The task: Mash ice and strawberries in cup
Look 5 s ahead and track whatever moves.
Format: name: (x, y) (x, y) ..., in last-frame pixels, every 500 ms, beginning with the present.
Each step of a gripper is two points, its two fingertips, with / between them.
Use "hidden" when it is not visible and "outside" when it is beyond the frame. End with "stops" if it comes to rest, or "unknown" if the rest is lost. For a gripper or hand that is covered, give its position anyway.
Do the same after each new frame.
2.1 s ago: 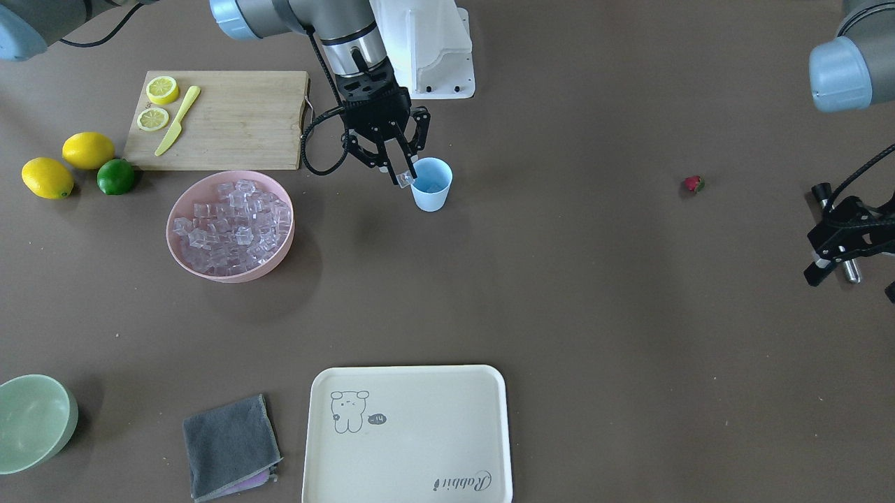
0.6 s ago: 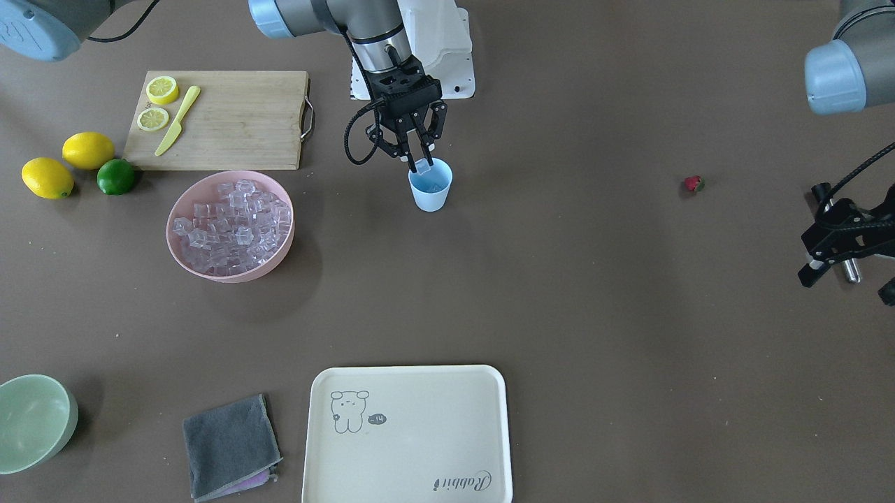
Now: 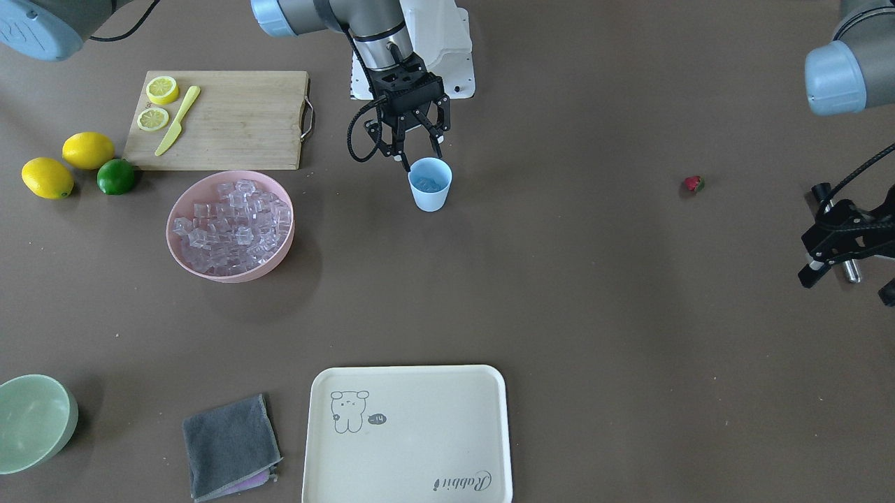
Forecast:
robot's left gripper: (881, 301)/(805, 283) (881, 301)/(804, 283) (881, 300)/(805, 283) (891, 299)/(813, 282) (873, 296)/(798, 281) (828, 290)/(757, 276) (794, 276)/(731, 264) (761, 266)/(705, 256) (747, 253)/(694, 242) (739, 242)/(688, 232) (725, 217)/(679, 207)
robot's right gripper: (440, 162)/(414, 174) (451, 152)/(405, 177) (416, 178)/(364, 207) (297, 229)/(235, 256) (135, 260)/(66, 280) (9, 292)/outside outside outside outside outside outside

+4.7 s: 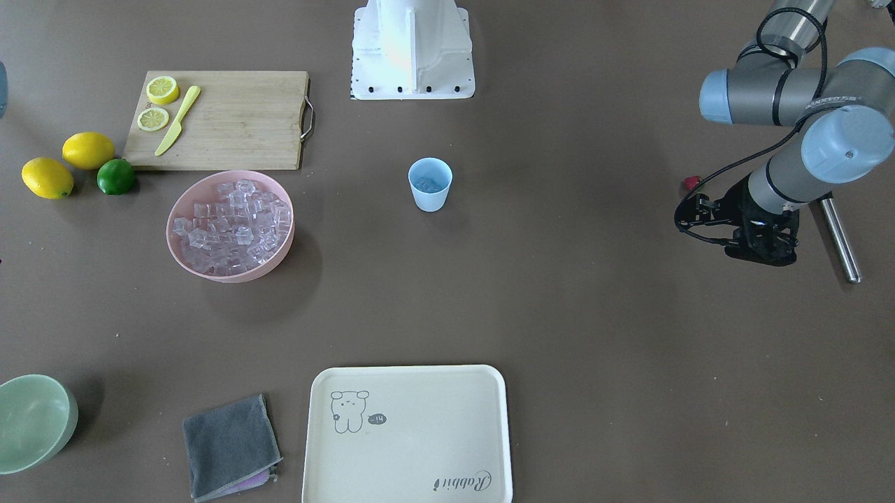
red strawberry: (692, 184) (692, 184) (692, 184) (692, 184) (692, 184) (692, 184) (692, 184) (690, 187) (678, 197) (667, 207) (650, 215)
robot's left gripper: (736, 237)/(686, 227) (723, 208)/(677, 198) (715, 189)/(672, 178) (710, 188)/(674, 178) (714, 189)/(679, 177) (712, 189)/(679, 177) (714, 189)/(682, 177) (706, 187)/(687, 180) (701, 187)/(686, 181) (700, 200)/(684, 193) (661, 222)/(643, 212)
robot's right gripper: outside (6, 309)/outside (19, 311)/outside (17, 311)/outside (17, 313)/outside (26, 315)/outside (30, 316)/outside (31, 316)/outside stops

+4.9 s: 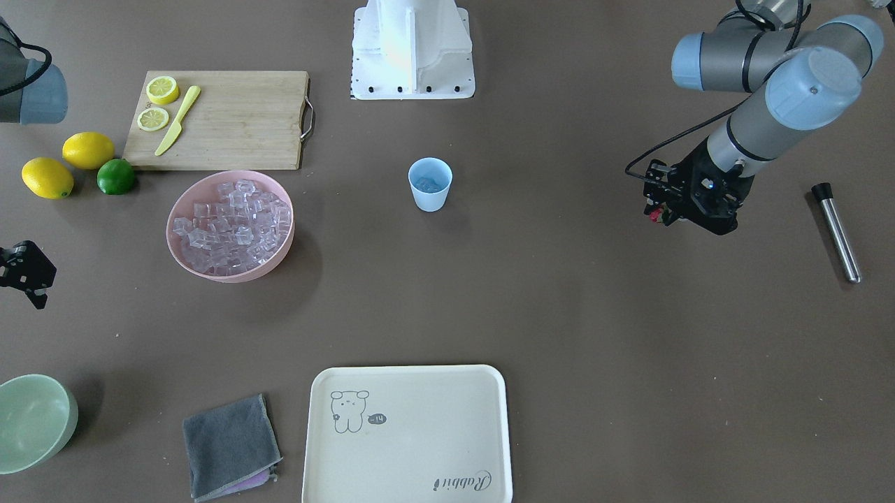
red strawberry: (657, 215) (604, 212) (551, 209) (516, 204) (480, 199) (445, 193) (439, 184) (435, 174) (428, 164) (421, 158) (416, 154)
robot's left gripper: (667, 220)/(650, 210) (613, 226)/(595, 215) (557, 217)/(540, 204) (493, 195)/(477, 181) (458, 203)/(443, 189) (450, 202)/(436, 188) (447, 192)/(434, 178) (442, 182)/(430, 168) (436, 173)/(424, 158) (429, 167)/(417, 152) (422, 165)/(410, 150)
robot's right gripper: (35, 312)/outside (44, 309)/outside (46, 304)/outside (22, 299)/outside (7, 297)/outside stops

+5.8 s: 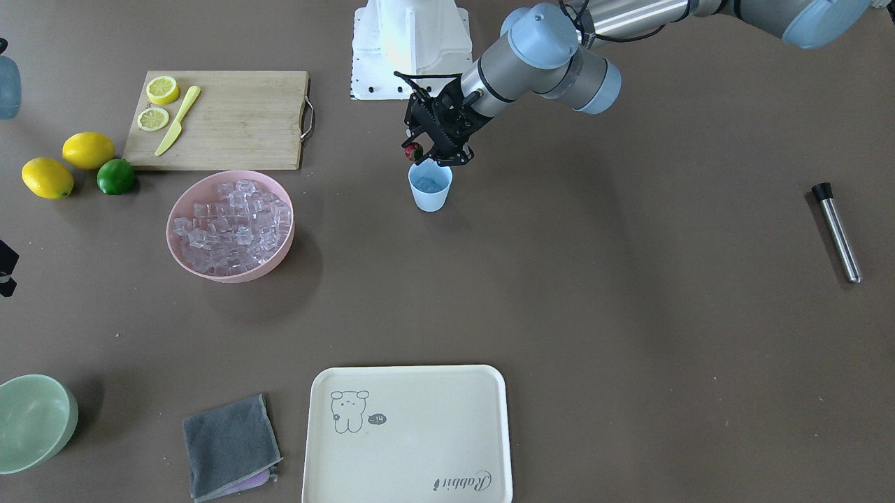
red strawberry: (413, 152) (420, 161) (428, 170) (431, 187) stops
robot's left gripper: (420, 161)/(408, 147) (429, 170)/(417, 156) (435, 178)/(423, 163) (444, 184)/(420, 155) (464, 198)/(429, 158) (529, 229)/(486, 190) (636, 261)/(585, 231) (759, 280)/(706, 263) (880, 284)/(831, 281) outside outside
robot's right gripper: (3, 299)/outside (2, 299)/outside (2, 299)/outside (2, 299)/outside (2, 297)/outside (5, 293)/outside (14, 292)/outside (47, 292)/outside (94, 290)/(19, 306) (100, 287)/(24, 304) (32, 287)/outside

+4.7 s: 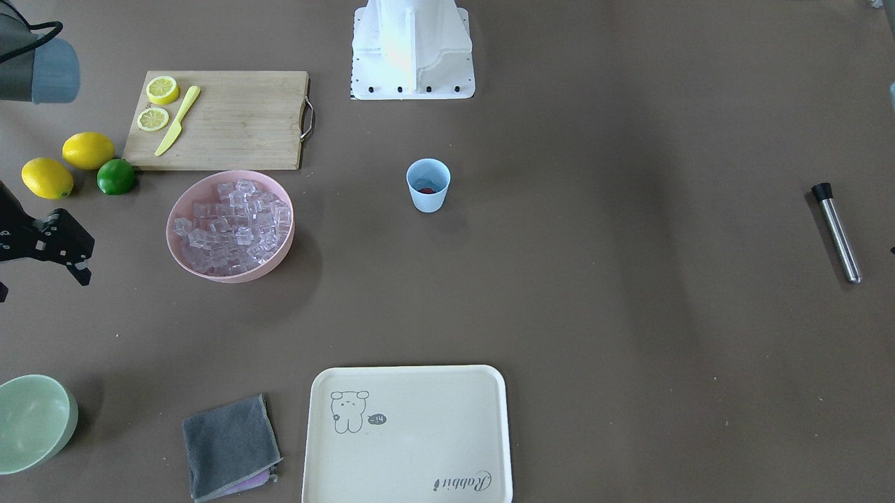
robot's left gripper: outside outside/(893, 241) outside/(871, 250) outside/(855, 266) (894, 268)/(845, 269) (885, 266)/(837, 266) (878, 264)/(841, 264) (873, 265)/(843, 265) (871, 266)/(844, 266) (866, 265)/(848, 266) (875, 273)/(860, 274)
robot's right gripper: (81, 288)/(3, 304) (10, 285)/outside outside outside outside outside outside outside stops

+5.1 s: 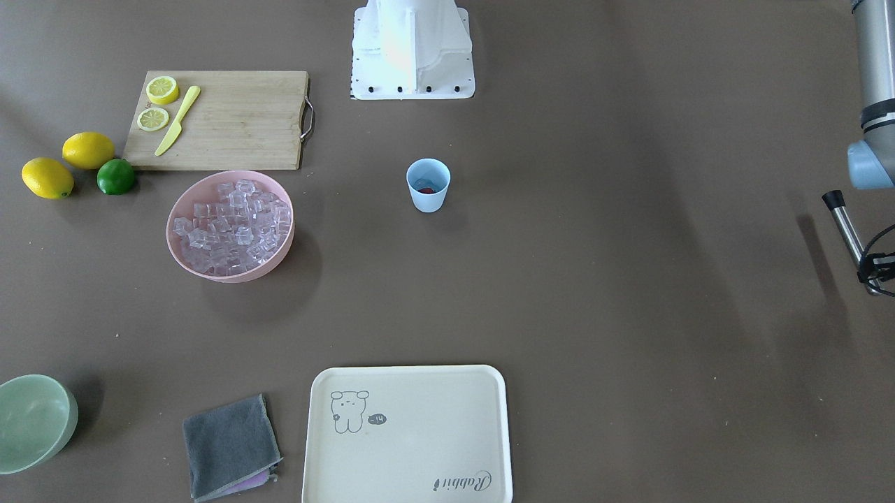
steel muddler with black tip: (853, 243) (846, 270) (839, 298) (736, 296) (607, 270) (500, 214) (465, 187) (456, 170) (448, 165) (440, 164) (434, 163)
robot's left gripper: (880, 276)/(865, 276) outside/(889, 315) (892, 345)/(871, 340) (758, 341)/(737, 333) (625, 300)/(606, 288) (502, 231)/(487, 215) (452, 182)/(441, 164) (455, 168)/(447, 149) (439, 148)/(434, 129) (430, 148)/(425, 130) (436, 153)/(431, 136)

